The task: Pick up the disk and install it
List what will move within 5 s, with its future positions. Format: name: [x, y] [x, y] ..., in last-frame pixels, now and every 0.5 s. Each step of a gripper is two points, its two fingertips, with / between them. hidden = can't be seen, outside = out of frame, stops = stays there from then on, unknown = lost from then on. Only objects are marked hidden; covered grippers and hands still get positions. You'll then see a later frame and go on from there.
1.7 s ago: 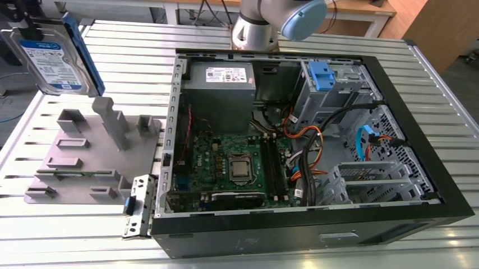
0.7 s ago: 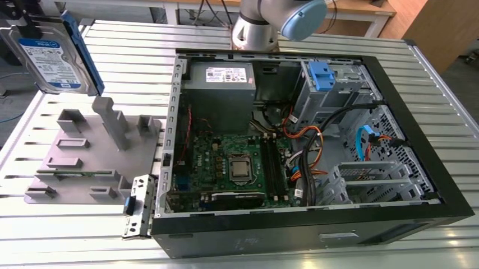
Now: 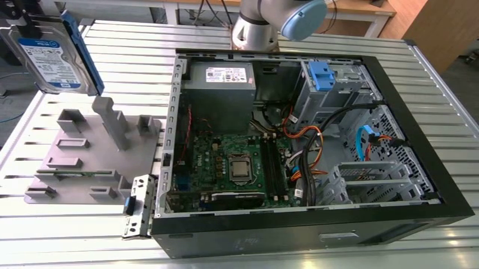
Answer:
hard disk in blue caddy: [54, 56] [52, 53] [50, 50] [49, 47] [46, 44] [45, 41] [43, 40] [43, 39] [42, 37] stops
gripper: [46, 32]/[38, 41] [44, 29]/[36, 39] [42, 26]/[34, 35] [39, 22]/[31, 31] [37, 18]/[28, 27] [34, 13]/[25, 22] [33, 11]/[24, 20] [33, 11]/[24, 20] [32, 9]/[23, 18] stops

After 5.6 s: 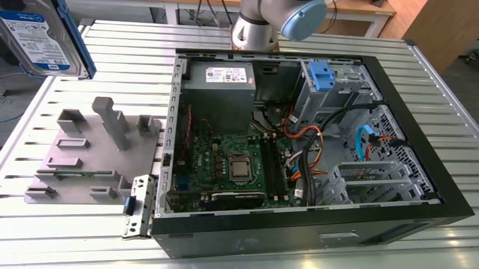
hard disk in blue caddy: [40, 34] [38, 32] [37, 29] [35, 26] [34, 25] [34, 24] [34, 24] [32, 22] [31, 21] [30, 19] [29, 17]
gripper: [29, 5]/[20, 14] [28, 2]/[18, 11] outside/[16, 7] outside/[13, 3] outside/[11, 1] outside/[11, 0] outside/[11, 0] outside outside outside outside

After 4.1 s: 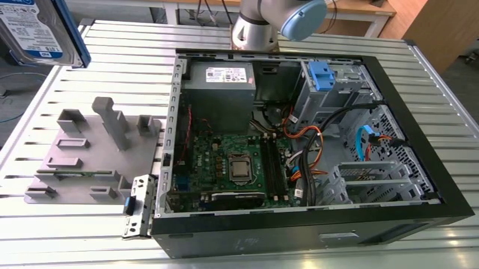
hard disk in blue caddy: [31, 20] [30, 18] [29, 17] [28, 15] [27, 13] [26, 12] [25, 11] [24, 10] stops

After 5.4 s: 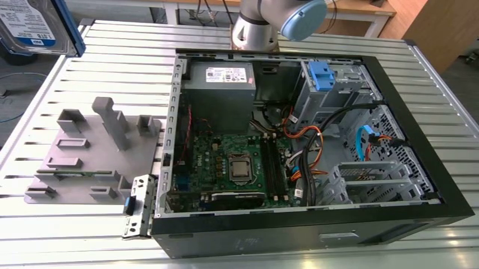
hard disk in blue caddy: [22, 7] [25, 7] [27, 7] [29, 7] [31, 7] [33, 7] [34, 7] [35, 7] stops

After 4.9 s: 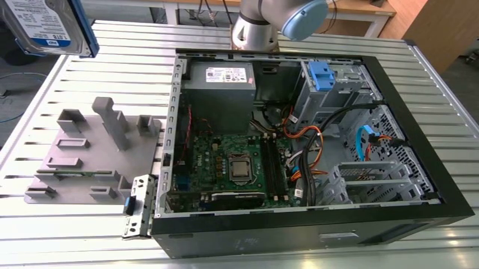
hard disk in blue caddy: [39, 7] [40, 7] [42, 7] [44, 7] [48, 7] [54, 7] [61, 8] [66, 8] [71, 8] [77, 8] [85, 9]

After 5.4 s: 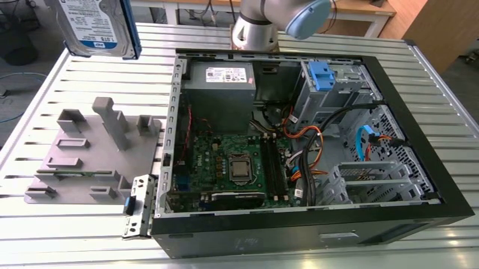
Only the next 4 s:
hard disk in blue caddy: [90, 9] [97, 9] [105, 9] [112, 10] [120, 10] [127, 10] [134, 10] [140, 11] [146, 11]

